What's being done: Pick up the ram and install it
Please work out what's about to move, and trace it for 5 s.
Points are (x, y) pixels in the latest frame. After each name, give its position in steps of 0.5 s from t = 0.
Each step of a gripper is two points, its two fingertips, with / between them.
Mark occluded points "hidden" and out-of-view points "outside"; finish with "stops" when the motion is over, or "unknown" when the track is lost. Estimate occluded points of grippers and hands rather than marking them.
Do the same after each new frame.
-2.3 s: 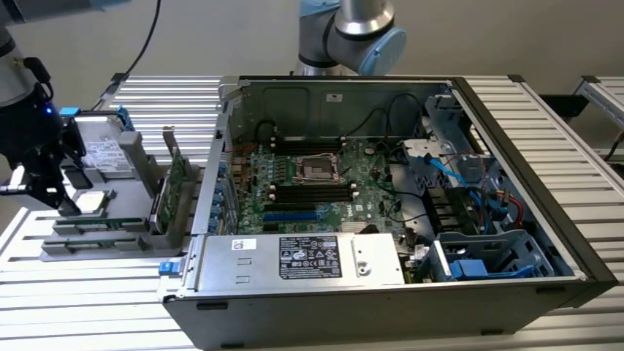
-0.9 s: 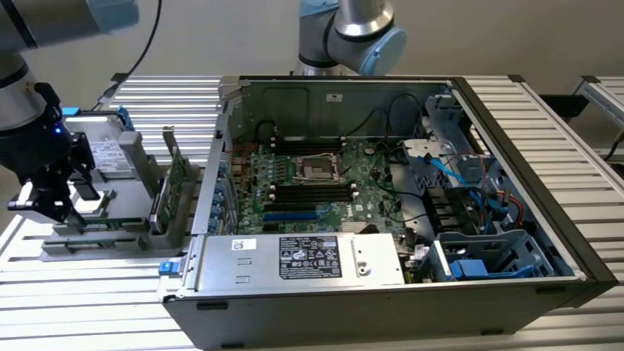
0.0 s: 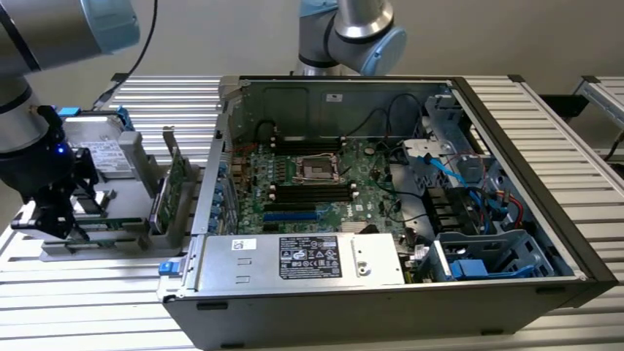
gripper: (94, 213)/(81, 238) (95, 221)/(82, 246) (97, 226)/(84, 251) (100, 230)/(86, 255) (102, 233)/(89, 258) (103, 233)/(90, 258) (103, 234)/(90, 259) (103, 234)/(91, 259) (102, 238)/(93, 255) (101, 241)/(95, 253) (99, 245)/(97, 249)

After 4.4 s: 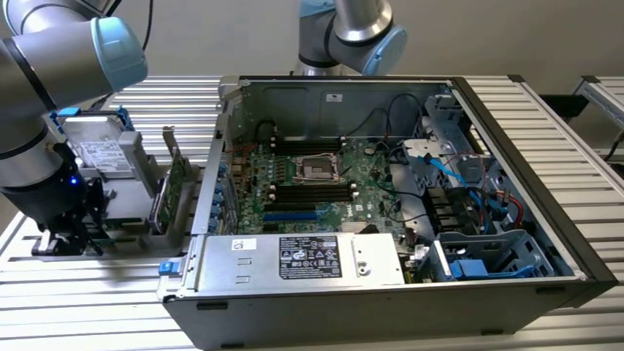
green RAM stick: (92, 245) (92, 245) (92, 245) (92, 245) (92, 245) (92, 245) (91, 244) (88, 242) (86, 241) (84, 237) (81, 233)
gripper: (101, 240)/(94, 253) (99, 244)/(96, 250) (99, 245)/(97, 248) (98, 245)/(97, 248) (98, 245)/(97, 248) (98, 245)/(97, 248) (98, 245)/(97, 248) (97, 243)/(96, 246) (95, 241)/(93, 243) (92, 237)/(91, 239) (89, 233)/(88, 235)

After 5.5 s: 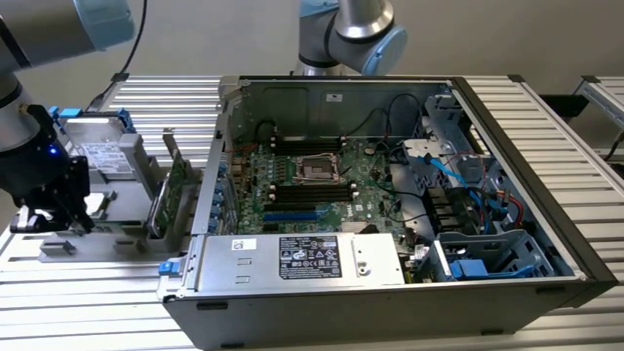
green RAM stick: (79, 229) (73, 221) (67, 211) (62, 202) (61, 193) (60, 186) (62, 180) (65, 173) (68, 165) (73, 156) (78, 149)
gripper: (85, 227)/(83, 229) (79, 219)/(77, 222) (74, 210)/(72, 213) (70, 201)/(68, 204) (69, 191)/(68, 193) (72, 186)/(70, 189) (74, 181)/(73, 183) (77, 173)/(76, 176) (81, 164)/(81, 167) (87, 156)/(86, 158) (93, 147)/(93, 150)

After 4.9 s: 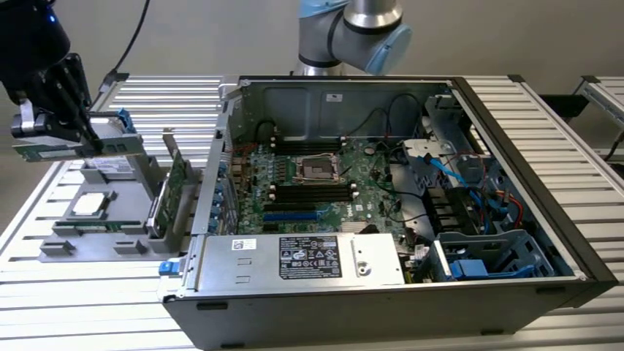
green RAM stick: (78, 149) (84, 140) (92, 129) (101, 119) (116, 114) (134, 110) (151, 106) (169, 102) (188, 99) (208, 97) (227, 95)
gripper: (92, 149)/(91, 152) (99, 140)/(98, 143) (106, 129)/(106, 132) (115, 118)/(115, 121) (129, 112)/(128, 114) (146, 108)/(145, 111) (164, 105)/(164, 107) (183, 102)/(183, 105) (201, 99)/(201, 102) (220, 97)/(221, 100) (239, 95)/(240, 98)

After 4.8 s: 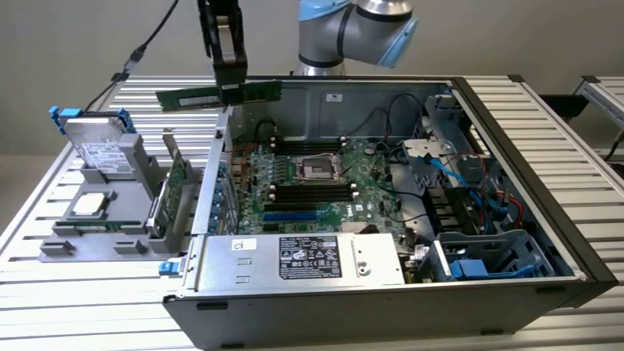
green RAM stick: (219, 96) (239, 94) (258, 94) (273, 94) (282, 95) (286, 97) (288, 99) (291, 101) (293, 103) (297, 106) (301, 111)
gripper: (232, 96)/(232, 99) (251, 94)/(252, 97) (271, 93)/(272, 96) (284, 93)/(285, 96) (292, 95)/(293, 98) (297, 100)/(298, 103) (300, 105)/(301, 108) (301, 106)/(302, 109) (301, 103)/(302, 106) (305, 106)/(306, 109) (309, 111)/(310, 113)

